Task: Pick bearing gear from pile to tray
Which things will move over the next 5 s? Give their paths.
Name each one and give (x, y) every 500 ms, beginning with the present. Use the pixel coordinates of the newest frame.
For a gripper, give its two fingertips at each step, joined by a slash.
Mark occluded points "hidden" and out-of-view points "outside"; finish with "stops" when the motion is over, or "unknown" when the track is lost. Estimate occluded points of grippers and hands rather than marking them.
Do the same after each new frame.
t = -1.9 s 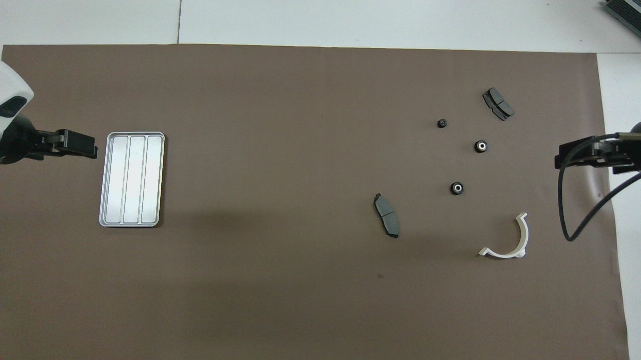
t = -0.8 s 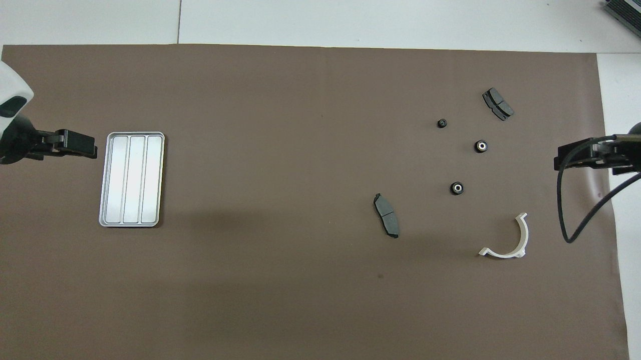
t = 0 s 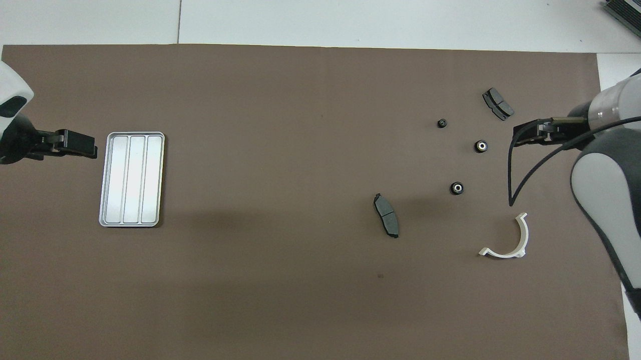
robot's right gripper: (560, 142)/(513, 139) (503, 121)/(463, 121) (465, 122)/(431, 122) (451, 127)/(422, 128) (456, 126)/(431, 127) (453, 121)/(432, 122) (456, 121)/(436, 121) (454, 122)/(434, 123) (452, 122)/(434, 123) (448, 122)/(440, 123) (440, 115)/(431, 114)

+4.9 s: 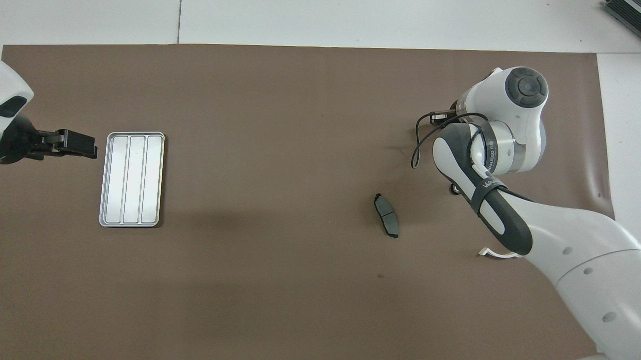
small black bearing gear: (442, 124) hidden hidden hidden hidden (309, 165) (309, 165) (309, 165) (309, 165) (309, 165) hidden
robot's left gripper: (91, 151)/(40, 153) (91, 151)/(40, 153) (91, 151)/(40, 153) (91, 151)/(40, 153) (91, 151)/(40, 153) (91, 151)/(40, 153) (93, 152)/(43, 154) (139, 159)/(89, 157) (190, 159)/(141, 166) (278, 169)/(235, 177) (321, 163)/(284, 168)
robot's right gripper: (446, 115)/(438, 115) (380, 125)/(371, 122) (316, 152)/(308, 149) (309, 160)/(301, 156) (324, 162)/(302, 154) (403, 128)/(367, 117) (485, 120)/(447, 116) (499, 143)/(465, 141) (499, 150)/(467, 151) stops

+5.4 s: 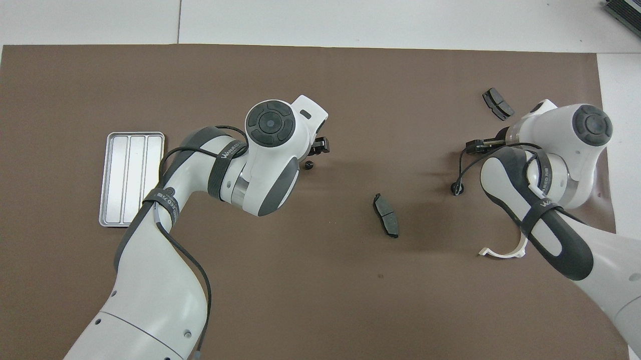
small black bearing gear: (309, 165) (309, 165) hidden hidden hidden hidden hidden hidden (186, 129) (157, 152) (149, 161)
robot's left gripper: (315, 149)/(281, 154) (323, 156)/(291, 158) (326, 160)/(300, 161) (325, 165)/(304, 164) (322, 167)/(305, 166) (318, 167)/(307, 166) (316, 166)/(308, 166) (263, 136)/(254, 136) (173, 123)/(164, 123) (147, 149)/(138, 148) (153, 161)/(138, 159)
robot's right gripper: (495, 148)/(470, 149) (494, 148)/(472, 149) (489, 147)/(477, 147) (491, 136)/(478, 136) (483, 133)/(469, 132) (476, 132)/(462, 131) (432, 137)/(419, 134) (399, 144)/(386, 140) (346, 162)/(333, 157) (321, 176)/(309, 171) (321, 178)/(307, 173)

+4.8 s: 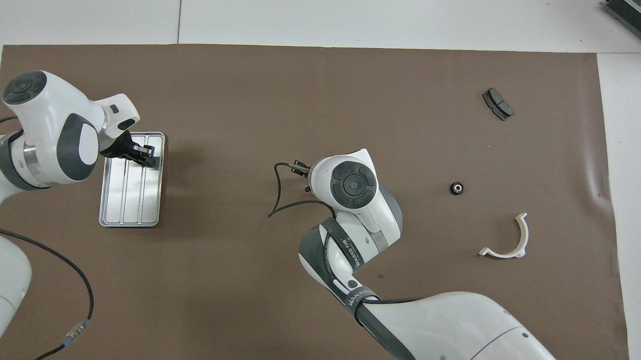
black bearing gear with silver centre: hidden hidden (314, 176) (314, 176) (314, 176) hidden hidden hidden hidden (236, 136) (179, 141)
robot's left gripper: (149, 160)/(141, 159) (155, 150)/(128, 146) (221, 133)/(192, 136) (291, 153)/(265, 158) (318, 155)/(293, 158) (330, 166)/(306, 168) (325, 169)/(304, 171) (325, 174)/(305, 175) (322, 174)/(309, 175) (282, 145)/(269, 146) (182, 140)/(169, 140)
robot's right gripper: (321, 178)/(309, 173) (329, 181)/(301, 169) (388, 155)/(354, 141) (458, 145)/(420, 140) (480, 161)/(445, 166) (473, 185)/(441, 192) (470, 185)/(445, 191) (469, 184)/(445, 190) stops

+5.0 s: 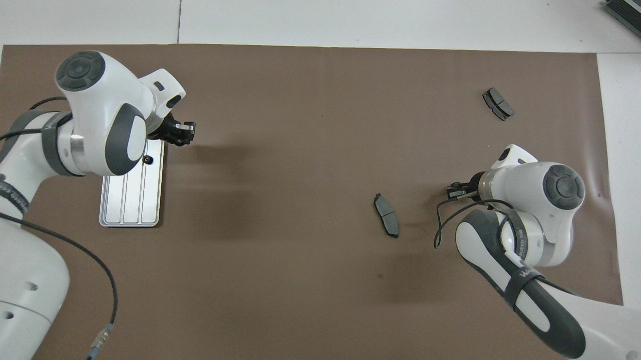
black bearing gear with silver centre: (180, 140) (146, 167) (138, 184) (139, 182) (139, 182) (139, 182) hidden hidden hidden (139, 182) (139, 182)
black bearing gear with silver centre: (457, 188) hidden hidden hidden hidden hidden hidden hidden (307, 177) (307, 177) hidden
robot's left gripper: (184, 139)/(170, 139) (141, 176)/(128, 174) (141, 181)/(120, 177) (160, 163)/(132, 160) (197, 158)/(168, 158) (201, 156)/(171, 157) (212, 155)/(183, 156) (235, 143)/(208, 147) (299, 149)/(275, 153) (319, 163)/(295, 165) (321, 172)/(298, 174)
robot's right gripper: (465, 186)/(450, 190) (463, 186)/(451, 189) (453, 172)/(440, 172) (417, 154)/(404, 151) (355, 154)/(342, 149) (313, 173)/(301, 167) (316, 180)/(300, 173) (347, 165)/(315, 149) (439, 131)/(402, 119) (509, 127)/(467, 115) (571, 143)/(522, 134)

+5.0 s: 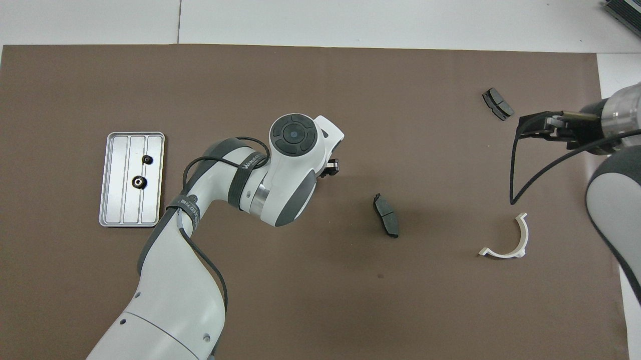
black bearing gear with silver centre: hidden hidden hidden hidden hidden (165, 152) (153, 161) (130, 181) (123, 185) stops
robot's left gripper: (321, 172)/(298, 173) (320, 176)/(297, 178) (321, 179)/(300, 180) (316, 178)/(304, 179) (291, 158)/(278, 159) (186, 142)/(172, 142) (134, 171)/(121, 169) (126, 187)/(114, 184) (126, 184)/(96, 177) (93, 157)/(56, 149) (76, 148)/(26, 139)
robot's right gripper: (569, 143)/(521, 133) (629, 166)/(574, 159) (628, 173)/(571, 168) (630, 177)/(573, 171) stops

